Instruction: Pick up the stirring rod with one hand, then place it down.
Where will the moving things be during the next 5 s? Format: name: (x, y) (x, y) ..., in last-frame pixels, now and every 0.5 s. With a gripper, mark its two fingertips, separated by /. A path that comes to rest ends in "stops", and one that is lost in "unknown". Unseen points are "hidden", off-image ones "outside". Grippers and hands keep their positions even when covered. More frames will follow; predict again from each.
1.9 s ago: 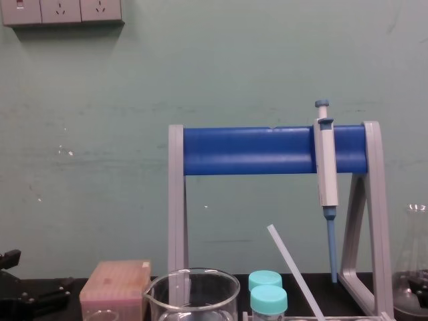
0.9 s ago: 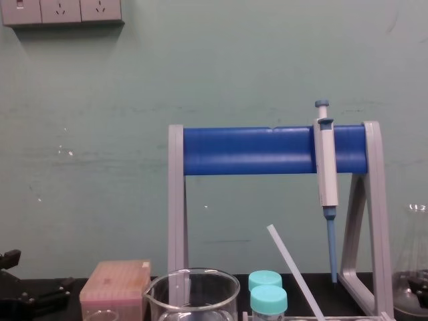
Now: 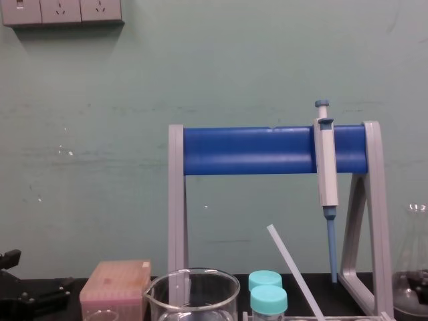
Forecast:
white translucent stirring rod: (318, 313) (318, 313) (318, 313) (318, 313) (318, 313) (318, 313) (318, 313) (322, 299) (341, 237) (360, 176) (386, 123)
right gripper: (411, 282)/(427, 258) (355, 245)/(398, 223) (289, 253)/(326, 233) (263, 260)/(300, 242) (250, 264)/(286, 246) (252, 263)/(281, 248) (261, 258)/(275, 251) (274, 243)/(279, 239) (302, 176)/(307, 173) (331, 109)/(336, 106) (362, 55)/(368, 51)

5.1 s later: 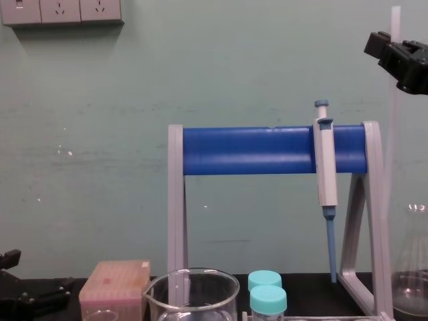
white translucent stirring rod: (392, 112) (397, 119) (394, 126) (393, 129) (392, 131) (390, 137) (379, 154) (369, 171) (353, 205) (338, 240) (330, 268)
right gripper: (368, 45)/(374, 41) (372, 51)/(378, 47) (368, 58)/(374, 54) (368, 61)/(374, 57) (367, 64)/(373, 60) (364, 69)/(370, 65) (353, 82)/(359, 79) (342, 95)/(348, 92) (327, 130)/(332, 126) (311, 165)/(316, 160) (298, 195)/(303, 191)

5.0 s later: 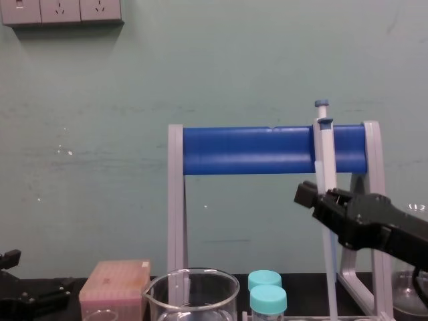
white translucent stirring rod: (330, 268) (328, 293) (330, 300) (329, 306) (319, 310) (318, 312) stops
right gripper: (298, 195)/(303, 191) (294, 223)/(299, 219) (294, 230)/(299, 226) (292, 236)/(300, 232) (284, 237)/(302, 227) (278, 246)/(307, 227) (330, 265)/(362, 241) outside outside outside outside

